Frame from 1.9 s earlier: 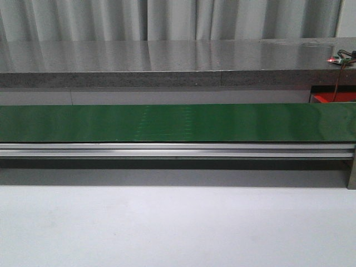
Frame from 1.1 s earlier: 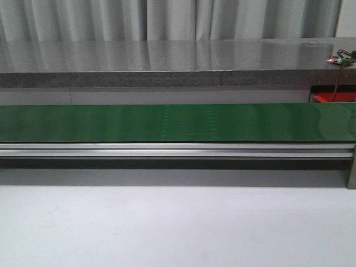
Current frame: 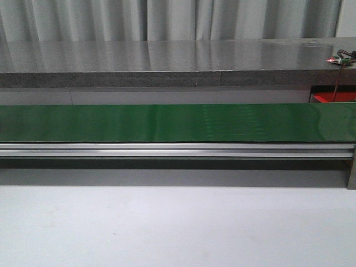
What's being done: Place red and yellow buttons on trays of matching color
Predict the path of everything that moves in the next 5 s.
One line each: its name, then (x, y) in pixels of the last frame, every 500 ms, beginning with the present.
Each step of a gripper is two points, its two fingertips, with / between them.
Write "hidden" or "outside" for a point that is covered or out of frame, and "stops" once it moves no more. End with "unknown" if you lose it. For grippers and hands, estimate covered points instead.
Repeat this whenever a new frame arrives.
red push button: hidden (0, 107) (8, 105) (22, 104) (39, 104) (59, 104) (81, 104) (102, 103) (123, 103) (142, 103) (162, 103)

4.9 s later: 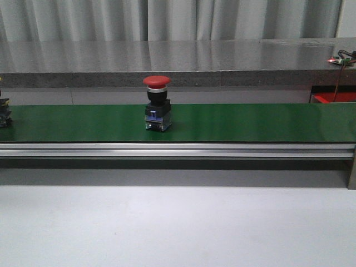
red push button: (158, 103) (179, 103) (201, 103) (222, 103) (244, 103) (265, 102) (284, 102) (338, 72) hidden hidden hidden
yellow push button: (0, 104) (12, 102) (32, 102) (52, 102) (72, 102) (91, 101) (110, 101) (129, 101) (149, 101) (169, 101) (189, 101)
robot's right gripper: outside outside outside outside (283, 29)/(324, 28) (248, 66)/(284, 64) (274, 86)/(296, 83) (321, 56)/(343, 55) outside outside outside

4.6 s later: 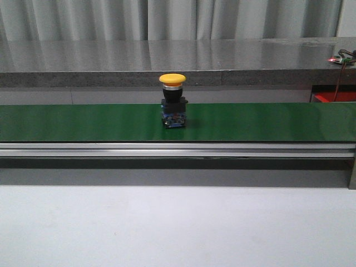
yellow push button: (174, 101) (192, 101) (211, 101) (232, 101) (253, 101) (274, 100) (293, 100) (298, 97) hidden hidden hidden
robot's right gripper: outside outside outside (317, 18)/(348, 21) (256, 24)/(286, 26) (252, 65)/(282, 64) (266, 87)/(292, 82) (278, 75)/(299, 72) outside outside outside

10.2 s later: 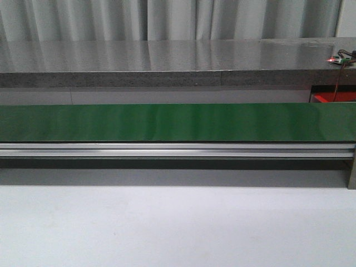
red push button: hidden hidden hidden hidden hidden hidden (19, 103) (27, 103) (44, 103) (62, 103) (80, 103)

